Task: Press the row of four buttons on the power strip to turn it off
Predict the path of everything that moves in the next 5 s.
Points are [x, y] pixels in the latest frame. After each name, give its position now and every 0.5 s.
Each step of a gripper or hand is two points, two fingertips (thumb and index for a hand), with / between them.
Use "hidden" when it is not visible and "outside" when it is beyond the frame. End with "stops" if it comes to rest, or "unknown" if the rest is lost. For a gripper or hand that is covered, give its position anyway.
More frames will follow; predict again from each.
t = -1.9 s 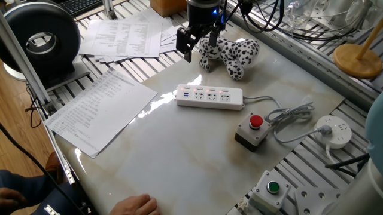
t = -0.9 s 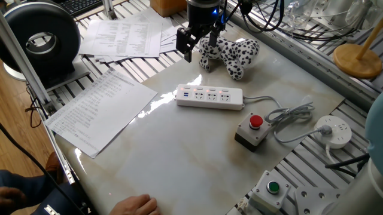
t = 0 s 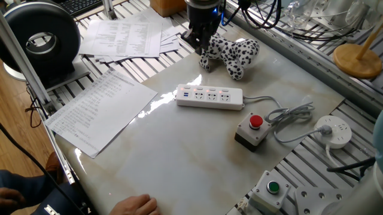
human hand on the left: [25, 199]/[17, 204] [25, 199]/[17, 204] [25, 199]/[17, 204] [25, 199]/[17, 204] [25, 200]/[17, 205] [25, 200]/[17, 205] [23, 182]/[29, 177] [58, 157]/[66, 152] [85, 142]/[92, 138] stops
human hand on the right: [133, 201]/[149, 196] [133, 201]/[149, 196] [133, 201]/[149, 196] [133, 201]/[149, 196] [133, 201]/[149, 196] [133, 201]/[149, 196] [132, 201]/[149, 195] [144, 151]/[162, 142] [153, 113]/[173, 102] [156, 110]/[173, 101] [160, 107]/[173, 99]
gripper: [201, 52]/[201, 52] [206, 54]/[206, 54] [215, 52]/[215, 52] [221, 53]/[221, 53] [227, 56]/[227, 56] [226, 57]/[226, 57] [227, 70]/[227, 70] [224, 77]/[225, 77] [225, 83]/[225, 83] stops

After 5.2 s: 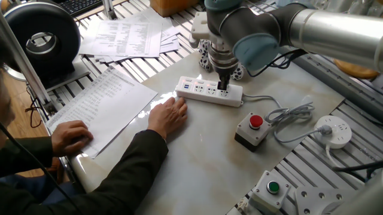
human hand on the right: [161, 106]/[174, 99] [161, 106]/[174, 99] [161, 106]/[174, 98] [160, 106]/[174, 95] [150, 100]/[163, 88] [152, 96]/[167, 88] [156, 95]/[171, 90] [161, 95]/[176, 93] [164, 98]/[179, 97] stops
gripper: [225, 85]/[225, 85] [225, 87]/[225, 87] [221, 80]/[221, 80] [217, 76]/[217, 76] [216, 79]/[216, 79] [215, 82]/[215, 82] [213, 85]/[213, 84] [209, 83]/[209, 83] [197, 80]/[197, 80] [196, 78]/[196, 78] [200, 82]/[200, 82]

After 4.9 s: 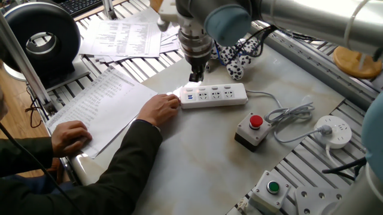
human hand on the right: [165, 99]/[179, 98] [165, 98]/[179, 97] [165, 98]/[179, 97] [165, 98]/[179, 97] [165, 98]/[179, 97] [165, 98]/[179, 97] [165, 98]/[179, 97] [168, 100]/[182, 100] [171, 102]/[186, 102] stops
gripper: [200, 80]/[200, 80] [200, 86]/[201, 86] [201, 89]/[201, 89] [201, 90]/[201, 90] [201, 89]/[201, 89] [203, 89]/[204, 89] [203, 90]/[203, 89] [195, 86]/[195, 86] [192, 86]/[192, 86] [193, 87]/[193, 87] [195, 89]/[195, 89]

